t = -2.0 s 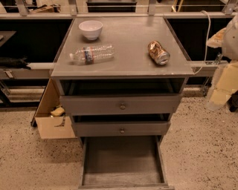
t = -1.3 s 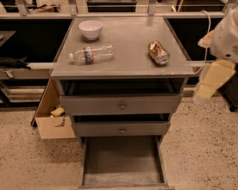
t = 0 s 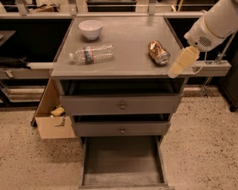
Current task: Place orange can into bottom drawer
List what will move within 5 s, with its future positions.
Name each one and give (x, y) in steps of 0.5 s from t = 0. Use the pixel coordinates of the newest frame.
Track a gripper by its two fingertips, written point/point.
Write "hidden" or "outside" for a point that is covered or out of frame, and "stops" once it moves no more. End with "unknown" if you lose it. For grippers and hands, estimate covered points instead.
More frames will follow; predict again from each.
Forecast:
orange can: (159, 53) (159, 53) (159, 53) (159, 53) (159, 53) (157, 52) (154, 52) (156, 50) (157, 53) (157, 61) (155, 80)
robot gripper: (171, 76)/(184, 36) (164, 70)/(179, 36) (156, 64)/(173, 35) (150, 61)/(168, 35) (146, 62)/(163, 38) (148, 63)/(161, 44) (151, 61)/(157, 47) (155, 60)/(161, 45) (158, 64)/(164, 46) (159, 73)/(164, 54) (157, 93)/(160, 72)

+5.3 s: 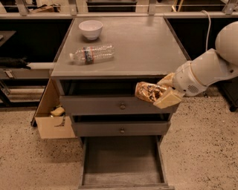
orange can: (153, 93) (152, 105) (152, 120) (150, 135) (143, 148) (136, 161) (133, 165) (133, 163) (132, 160) (128, 160) (125, 160)
robot gripper: (156, 106)/(158, 84) (155, 117)/(156, 96) (155, 131)/(155, 111) (154, 146)/(153, 126) (147, 158)/(146, 140) (141, 170)/(139, 153) (138, 173)/(136, 157) (137, 172)/(135, 156) (134, 168)/(134, 154) (130, 168)/(131, 154) (127, 167)/(128, 155)

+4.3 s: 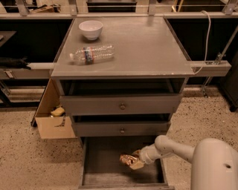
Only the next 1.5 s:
orange can: (129, 160) (126, 160) (124, 161) (127, 165)
robot gripper: (131, 168)/(132, 154) (128, 167)/(129, 155) (126, 168)/(127, 156) (130, 173)/(130, 152)

